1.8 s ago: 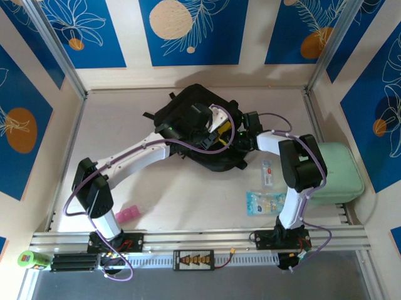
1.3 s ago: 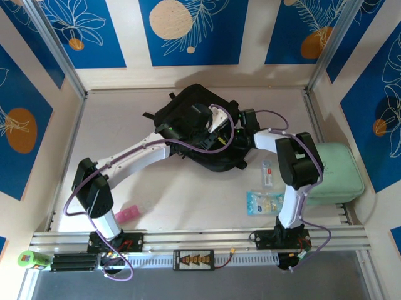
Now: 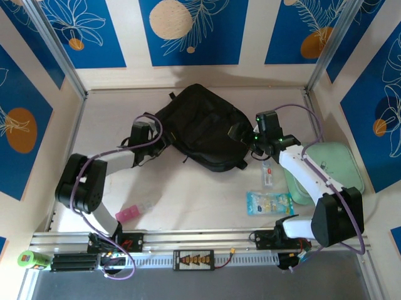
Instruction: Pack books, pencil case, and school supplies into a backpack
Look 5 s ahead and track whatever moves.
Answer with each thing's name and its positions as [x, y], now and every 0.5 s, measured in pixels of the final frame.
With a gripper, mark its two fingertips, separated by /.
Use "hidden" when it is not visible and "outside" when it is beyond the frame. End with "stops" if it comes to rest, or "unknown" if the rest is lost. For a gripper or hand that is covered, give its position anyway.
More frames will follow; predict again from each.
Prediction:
black backpack: [202, 127] [202, 127] [202, 129] [197, 133] [197, 135] [206, 134] stops
right gripper: [229, 135]/[231, 129] [225, 136]/[227, 131] [200, 156]/[202, 151] [198, 150]/[199, 145] [193, 150]/[194, 144] [184, 157]/[186, 152] [182, 157]/[185, 153] [182, 158]/[185, 154] [186, 160]/[188, 158] [192, 164]/[194, 162] [195, 165]/[196, 162]

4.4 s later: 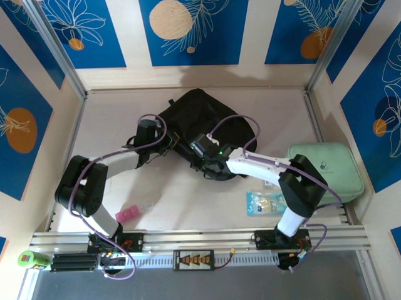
black backpack: [207, 134] [205, 133] [202, 132] [196, 132] [197, 131] [198, 130] [198, 129] [196, 126] [192, 123] stops
left gripper: [179, 138]/[177, 141] [172, 134]/[170, 137] [165, 132]/[163, 136] [164, 138]/[161, 145] [171, 141]/[168, 147] [172, 139]/[170, 142] [172, 137]/[170, 140] [168, 134]/[165, 139] [163, 139]/[160, 145] [165, 145]/[162, 148] [166, 147]/[164, 150]
right gripper: [191, 164]/[193, 162] [194, 165]/[196, 162] [192, 164]/[193, 160] [175, 161]/[177, 157] [176, 164]/[177, 161] [185, 169]/[186, 165] [192, 172]/[194, 169] [182, 165]/[183, 162] [167, 159]/[168, 156] [169, 163]/[170, 160] [199, 164]/[200, 161]

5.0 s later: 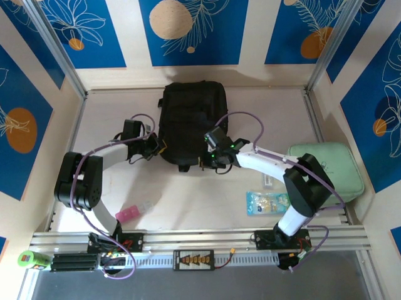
black backpack: [192, 123] [187, 123] [183, 123] [183, 124] [183, 124] [182, 125] [184, 134] [189, 142] stops
left gripper: [166, 147]/[164, 150] [161, 145]/[159, 148] [157, 144]/[155, 147] [156, 149]/[154, 152] [155, 152]/[153, 155] [157, 156]/[155, 159] [167, 168]/[165, 171] [176, 161]/[175, 167] [183, 139]/[183, 145] [195, 129]/[195, 134] [202, 128]/[202, 132]
right gripper: [199, 164]/[200, 161] [183, 161]/[184, 158] [169, 160]/[171, 157] [171, 164]/[172, 161] [186, 161]/[187, 158] [202, 151]/[204, 148] [212, 155]/[214, 152] [221, 153]/[223, 149] [216, 142]/[219, 137] [212, 144]/[214, 138] [212, 151]/[214, 146]

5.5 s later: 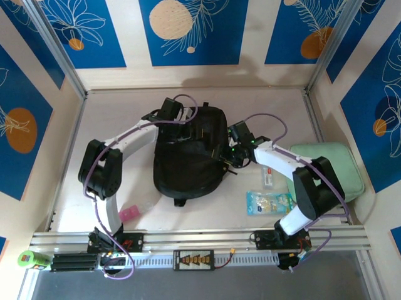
black backpack: [190, 152] [191, 152] [191, 152] [191, 152] [191, 152] [188, 151] [179, 146] stops
left gripper: [202, 133]/[202, 136] [213, 135]/[212, 139] [214, 136]/[212, 140] [212, 134]/[210, 137] [201, 132]/[200, 136] [174, 131]/[173, 134] [157, 133]/[157, 137] [158, 130]/[158, 133] [161, 127]/[161, 131] [165, 127]/[165, 131] [167, 127]/[167, 131]
right gripper: [212, 156]/[214, 151] [218, 150]/[220, 146] [219, 149]/[221, 145] [220, 152]/[222, 148] [220, 153]/[222, 150] [216, 151]/[218, 148] [205, 134]/[207, 130] [239, 154]/[254, 162] [253, 165]/[274, 178] [250, 173]/[269, 183] [252, 175]/[263, 182]

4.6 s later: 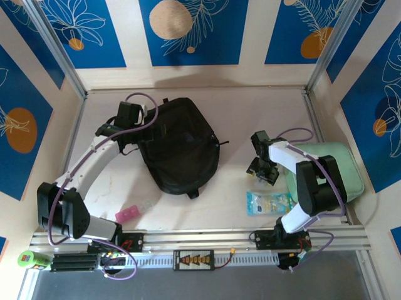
black backpack: [178, 146] [178, 146] [178, 146] [187, 144] [187, 144] [186, 144] [184, 144] [187, 146] [188, 148] stops
small clear plastic case: [267, 174] [264, 172] hidden hidden hidden [238, 140] [234, 142] [228, 141] [226, 142] [221, 143] [207, 145]
left gripper: [165, 127]/[165, 131] [168, 127]/[168, 131] [185, 156]/[185, 159] [214, 163]/[214, 167] [198, 146]/[195, 151] [185, 135]/[181, 140] [183, 137]/[181, 140] [189, 143]/[186, 147] [190, 142]/[188, 146] [190, 140]/[188, 144] [187, 138]/[185, 142]
right gripper: [249, 174]/[268, 184] [253, 176]/[261, 181] [242, 159]/[249, 163] [239, 152]/[245, 157] [233, 151]/[239, 155] [228, 150]/[235, 154] [224, 151]/[231, 155] [219, 150]/[226, 154] [216, 151]/[223, 154] [212, 152]/[219, 154] [201, 154]/[208, 154]

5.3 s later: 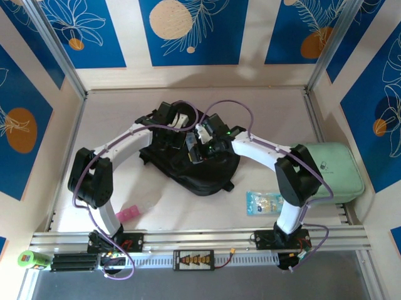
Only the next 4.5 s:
right gripper: [189, 157]/[197, 154] [190, 160]/[199, 158] [186, 151]/[196, 149] [185, 148]/[195, 148] [188, 160]/[197, 158] [190, 169]/[198, 166] [190, 165]/[197, 162] [189, 161]/[197, 158] [190, 162]/[199, 159] [190, 160]/[200, 158]

